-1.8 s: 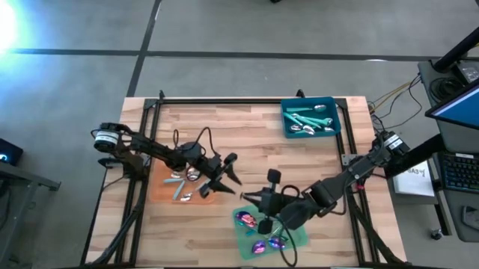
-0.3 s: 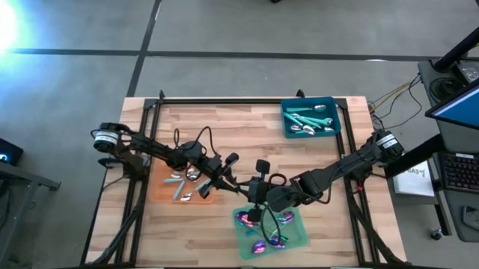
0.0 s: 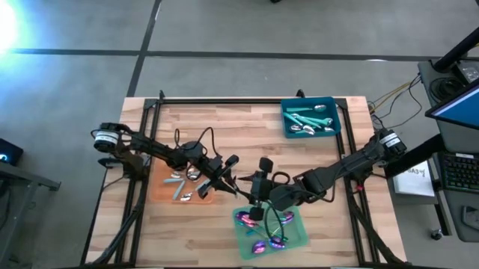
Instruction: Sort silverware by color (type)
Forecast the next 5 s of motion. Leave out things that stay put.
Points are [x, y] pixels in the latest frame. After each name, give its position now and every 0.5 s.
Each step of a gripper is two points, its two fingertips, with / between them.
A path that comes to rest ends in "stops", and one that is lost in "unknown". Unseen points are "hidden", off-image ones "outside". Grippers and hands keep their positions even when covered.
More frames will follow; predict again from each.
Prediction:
spoon with light blue handle: [231, 188] [219, 183] [194, 172] [190, 172] stops
robot's left gripper: [239, 191]/[238, 192] [222, 187]/[221, 188] [187, 176]/[187, 177] [186, 172]/[187, 179] [185, 167]/[185, 175] [178, 150]/[179, 158] [190, 152]/[190, 160] [192, 153]/[191, 161] [192, 154]/[192, 162] [191, 153]/[191, 161] [188, 151]/[188, 159]
robot's right gripper: [236, 188]/[238, 179] [262, 217]/[263, 209] [270, 230]/[271, 224] [269, 228]/[270, 222] [273, 202]/[273, 195] [279, 178]/[280, 172] [279, 179]/[280, 174] [286, 178]/[286, 173] [286, 178]/[286, 174] [290, 174]/[290, 169] [303, 156]/[302, 152]

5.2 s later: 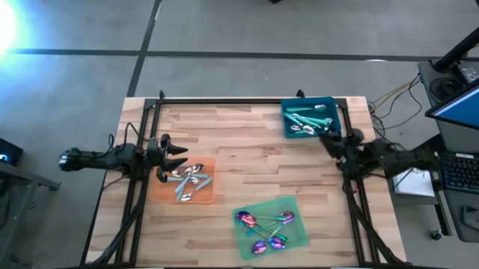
robot's right gripper: [308, 144]/[307, 140] [325, 117]/[325, 114] [339, 99]/[341, 97] [348, 93]/[351, 92] [353, 91]/[356, 91] stops

